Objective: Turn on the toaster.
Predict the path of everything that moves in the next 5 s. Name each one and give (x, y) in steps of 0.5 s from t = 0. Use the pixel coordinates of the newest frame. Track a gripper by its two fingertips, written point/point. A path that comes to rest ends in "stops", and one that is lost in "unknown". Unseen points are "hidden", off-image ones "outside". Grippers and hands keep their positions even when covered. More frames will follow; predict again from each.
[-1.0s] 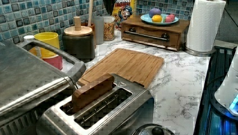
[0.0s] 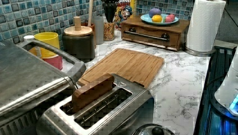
brown toy bread slice: (93, 95) (93, 95) (93, 95) (93, 95) (93, 95) (93, 96) (93, 97) (93, 98) (92, 104) (92, 107) (91, 108)
black robot gripper: (109, 22)/(111, 22) (109, 30)/(111, 29) (113, 42)/(115, 41) (135, 64)/(136, 62) (146, 66)/(147, 64) (145, 73)/(145, 71) (143, 80)/(144, 78) (142, 87)/(142, 85) (139, 97)/(139, 95) (137, 102)/(138, 100) (136, 103)/(138, 102)

